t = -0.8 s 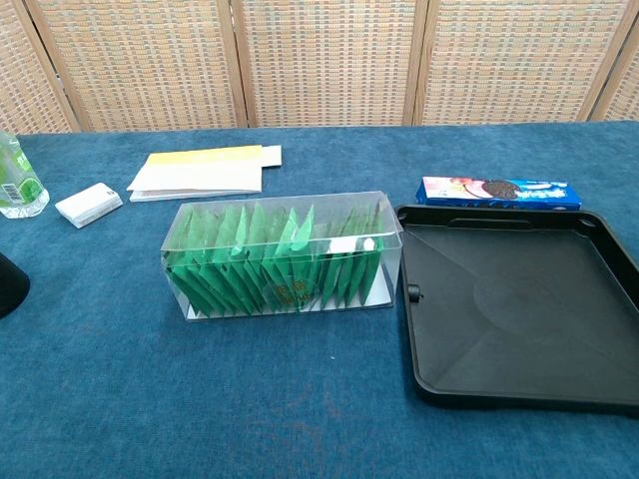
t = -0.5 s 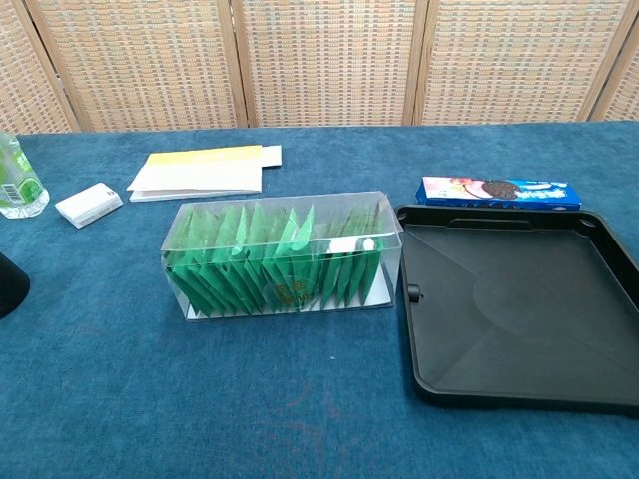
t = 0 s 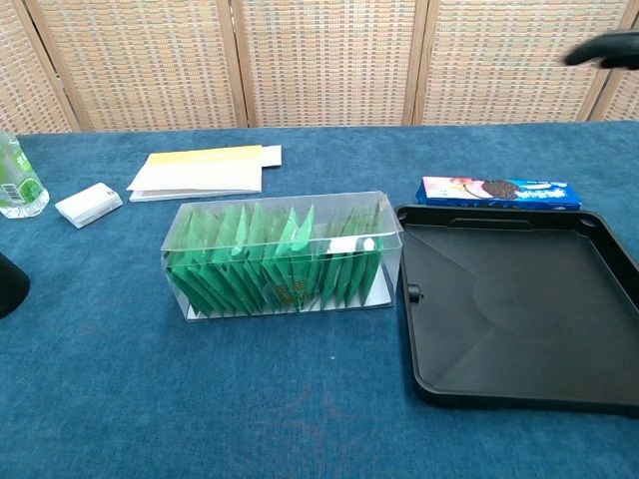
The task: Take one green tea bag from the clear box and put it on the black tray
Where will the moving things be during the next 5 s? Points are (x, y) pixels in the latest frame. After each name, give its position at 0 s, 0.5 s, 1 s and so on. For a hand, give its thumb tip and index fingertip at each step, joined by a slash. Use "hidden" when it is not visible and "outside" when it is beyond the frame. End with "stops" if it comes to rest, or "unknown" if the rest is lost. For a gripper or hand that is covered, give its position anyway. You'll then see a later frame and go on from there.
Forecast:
clear plastic box with hinged lid: (283, 256) (283, 256) (283, 256) (283, 256) (278, 253) (276, 234) (282, 225) stops
five-fingered robot hand: (637, 165)/(565, 62) (406, 200)/(324, 99) (337, 247)/(284, 176) (326, 253)/(277, 186) (311, 231)/(272, 187) (296, 171)/(268, 140) (316, 123)/(298, 96) (319, 138)/(295, 105) (309, 196)/(277, 164) (327, 224)/(295, 196) (328, 230)/(298, 203)

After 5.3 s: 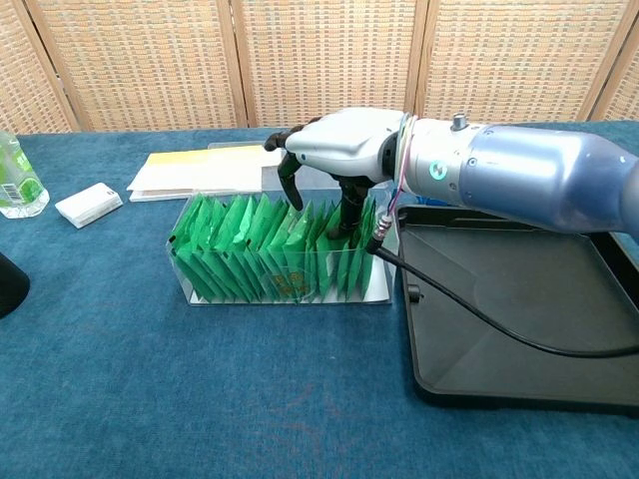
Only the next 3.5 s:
green tea bag: (297, 249) (295, 249) (300, 247) (299, 239) (291, 206) (316, 135) (448, 114) (476, 239)
green tea bag: (313, 249) (312, 249) (315, 248) (313, 242) (306, 211) (322, 142) (457, 124) (494, 246)
green tea bag: (327, 249) (326, 247) (332, 246) (334, 241) (329, 207) (345, 141) (478, 128) (543, 253)
five-fingered robot hand: (329, 235)/(300, 209) (325, 230)/(308, 213) (333, 230)/(325, 219) (333, 222)/(333, 215) (332, 187)/(333, 179) (363, 118)/(361, 109) (512, 99)/(514, 87) (598, 194)/(535, 135)

